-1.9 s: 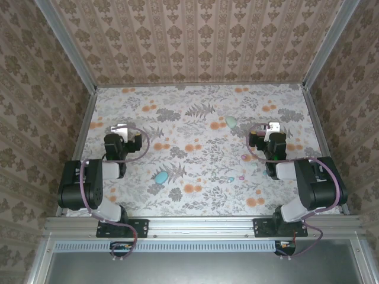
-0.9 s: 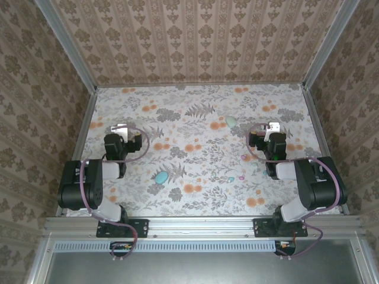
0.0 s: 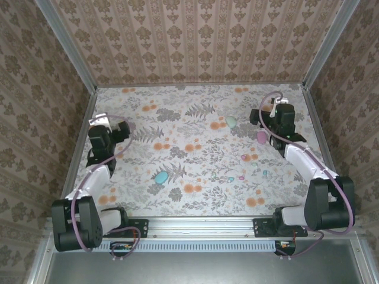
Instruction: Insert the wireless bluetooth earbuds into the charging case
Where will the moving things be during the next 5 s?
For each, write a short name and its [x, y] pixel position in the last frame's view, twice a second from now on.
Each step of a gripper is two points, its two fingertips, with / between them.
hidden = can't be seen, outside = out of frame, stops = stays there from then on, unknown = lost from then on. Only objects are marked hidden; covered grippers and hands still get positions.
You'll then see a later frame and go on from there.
pink charging case: [261, 137] [261, 137] [261, 137] [261, 137] hidden hidden [216, 130] [204, 130] [204, 131] [201, 125] [199, 120]
robot's left gripper: [101, 128]/[122, 122] [120, 129]/[138, 125] [126, 133]/[144, 130] [126, 134]/[144, 131] [126, 135]/[144, 132] [133, 133]/[150, 131] [170, 119]/[182, 121] [188, 124]/[197, 125] [196, 125]/[203, 127] [200, 124]/[202, 124] [195, 117]/[196, 115]
robot's right gripper: [256, 112]/[277, 115] [253, 135]/[269, 138] [256, 141]/[269, 141] [256, 141]/[266, 141] [256, 141]/[266, 140] [252, 136]/[259, 135] [215, 137]/[220, 131] [204, 137]/[208, 129] [201, 136]/[204, 129] [202, 133]/[207, 124] [201, 131]/[205, 117]

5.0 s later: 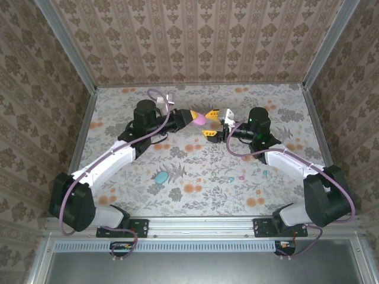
robot's left gripper: [195, 117]/[196, 116] [194, 114]/[195, 113] [193, 113]/[194, 112] [193, 113]/[194, 112] [192, 113]/[193, 111] [191, 112]/[192, 111] [191, 112]/[192, 111] [191, 112]/[192, 111] [175, 110]/[185, 110] [175, 117]/[183, 132] [188, 123]/[192, 137]
robot's right gripper: [201, 131]/[205, 117] [199, 128]/[203, 114] [197, 124]/[201, 111] [196, 122]/[200, 110] [196, 121]/[200, 109] [196, 121]/[200, 109] [196, 121]/[200, 108] [195, 121]/[199, 109] [196, 120]/[198, 112] [198, 126]/[199, 119] [197, 128]/[196, 120]

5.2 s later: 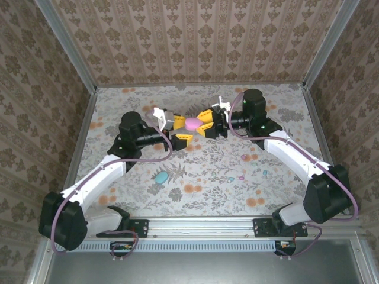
robot's left gripper: [189, 123]/[193, 136] [191, 123]/[194, 134] [191, 123]/[194, 133] [191, 123]/[194, 132] [192, 122]/[195, 131] [192, 122]/[195, 133] [192, 122]/[195, 132] [193, 122]/[196, 134] [193, 123]/[195, 132] [193, 124]/[195, 131] [193, 120]/[195, 127]

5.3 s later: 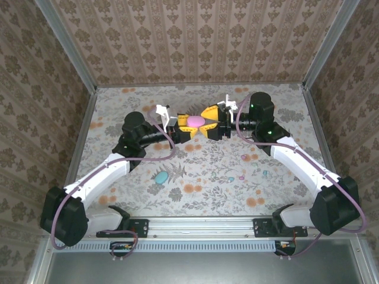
pink charging case: [196, 121] [195, 120] [194, 119] [193, 118] [191, 113] [189, 108] stops
robot's left gripper: [194, 122]/[197, 128] [194, 121]/[196, 127] [196, 125]/[198, 131] [192, 123]/[196, 129] [191, 118]/[195, 123] [187, 112]/[191, 118] stops
robot's right gripper: [200, 128]/[202, 115] [199, 123]/[202, 111] [199, 112]/[205, 101] [216, 103]/[225, 97] [243, 129]/[249, 132] [235, 141]/[242, 143] [236, 149]/[243, 150] [237, 152]/[244, 153] [238, 154]/[245, 155] [237, 149]/[245, 151] [238, 153]/[246, 154]

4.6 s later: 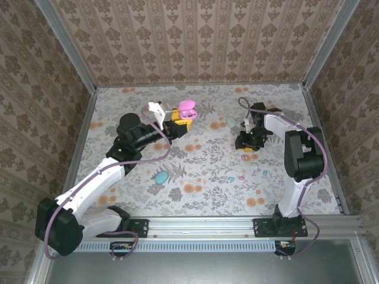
robot's right gripper: [237, 149]/[245, 151] [238, 154]/[246, 155] [238, 156]/[246, 157] stops

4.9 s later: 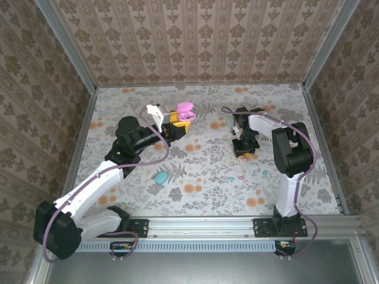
pink charging case: [186, 112] [186, 112] [186, 112] [186, 112] [187, 113] [191, 115] [192, 116] stops
pink earbud: [243, 159] [243, 159] [245, 159] [245, 159] [240, 150] [224, 127] [212, 118] [208, 118] [203, 118] [202, 118] [200, 118]
robot's left gripper: [185, 116]/[189, 122] [185, 116]/[189, 122] [185, 116]/[189, 122] [185, 116]/[189, 122] [186, 116]/[190, 122] [190, 119]/[194, 124] [191, 120]/[195, 125] stops
robot's right gripper: [239, 157]/[245, 156] [240, 156]/[246, 155] [241, 158]/[246, 157] [241, 158]/[246, 157] [240, 153]/[243, 153] [221, 122]/[223, 123] [211, 111]/[212, 114] [207, 113]/[208, 116] [201, 113]/[202, 115] stops

